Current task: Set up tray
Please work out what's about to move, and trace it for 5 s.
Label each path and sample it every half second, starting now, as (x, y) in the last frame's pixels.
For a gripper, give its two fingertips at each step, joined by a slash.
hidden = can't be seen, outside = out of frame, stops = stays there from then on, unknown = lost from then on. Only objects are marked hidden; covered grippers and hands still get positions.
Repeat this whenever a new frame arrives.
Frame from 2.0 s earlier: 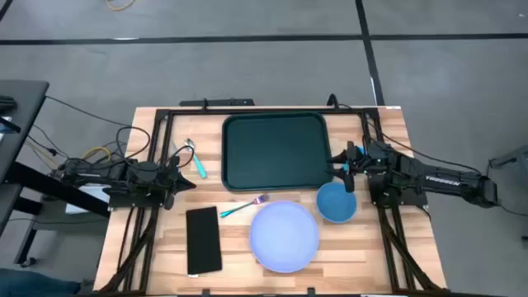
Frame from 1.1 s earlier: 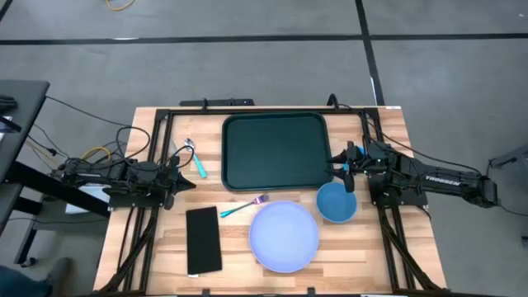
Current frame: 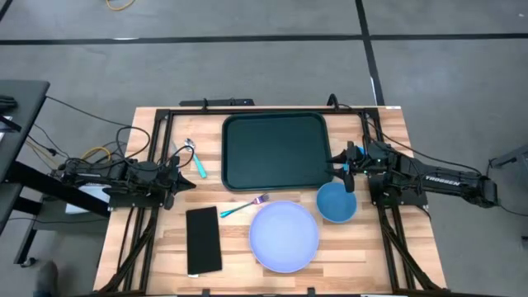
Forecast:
robot's right gripper: (325, 170)/(325, 162) (325, 170)/(325, 162) (324, 170)/(325, 162) (325, 166)/(326, 156) (325, 162)/(327, 152) (327, 146)/(329, 138) (334, 131)/(338, 125) (339, 149)/(343, 142) (350, 163)/(355, 156) (351, 149)/(357, 141) (358, 143)/(362, 136)

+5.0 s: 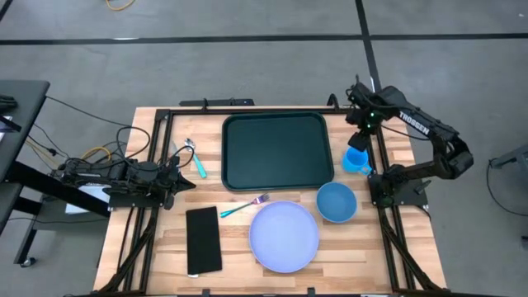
blue mug: (356, 161) (356, 161) (356, 161) (356, 161) (356, 161) (356, 161) (357, 163) (355, 149) (343, 130) (322, 119) (312, 119)
robot's right gripper: (358, 143)/(362, 136) (356, 150)/(361, 144) (357, 151)/(362, 144) (358, 155)/(362, 147) (360, 157)/(364, 150) (360, 155)/(362, 150) (361, 153)/(361, 152) (359, 141)/(359, 140) (345, 115)/(345, 115) (320, 104)/(320, 104) (311, 107)/(311, 107)

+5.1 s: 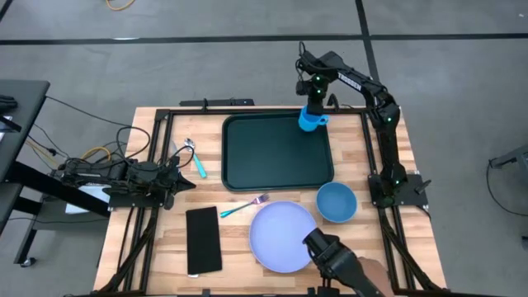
robot's right gripper: (311, 108)/(311, 108) (311, 108)/(311, 107) (310, 108)/(310, 108) (310, 108)/(310, 108) (309, 109)/(309, 108) (310, 112)/(310, 111) (308, 110)/(308, 110) (309, 112)/(309, 109) (307, 105)/(307, 103) (310, 103)/(311, 101) (301, 129)/(301, 127)

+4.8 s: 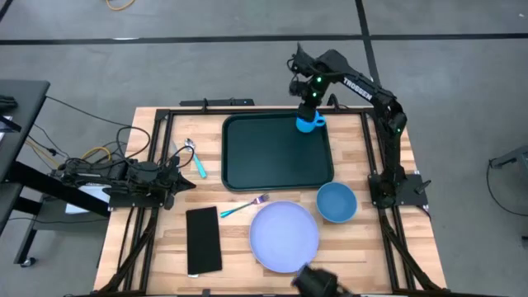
robot's right gripper: (302, 118)/(303, 116) (304, 150)/(304, 148) (301, 177)/(301, 174) (295, 195)/(295, 192) (292, 198)/(293, 195) (291, 202)/(291, 199) (291, 204)/(291, 201) (291, 205)/(291, 202) (291, 207)/(291, 205) stops

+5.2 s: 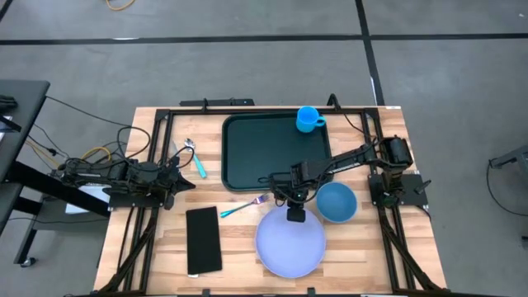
lavender plate: (290, 241) (290, 234) (287, 206) (285, 178) (283, 150) (289, 151) (295, 151) (299, 152) (299, 153) stops
robot's right gripper: (292, 208)/(292, 207) (290, 200)/(290, 199) (282, 172)/(282, 172) (287, 135)/(287, 135) (296, 124)/(296, 124) (299, 124)/(299, 124) (300, 123)/(300, 123) (297, 123)/(297, 123) stops

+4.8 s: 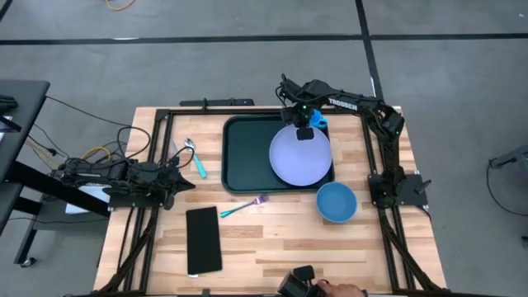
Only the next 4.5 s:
robot's right gripper: (297, 126)/(297, 125) (297, 126)/(297, 125) (297, 124)/(297, 122) (315, 145)/(315, 144) (334, 164)/(334, 163) (337, 186)/(337, 184) (337, 187)/(338, 181) stops

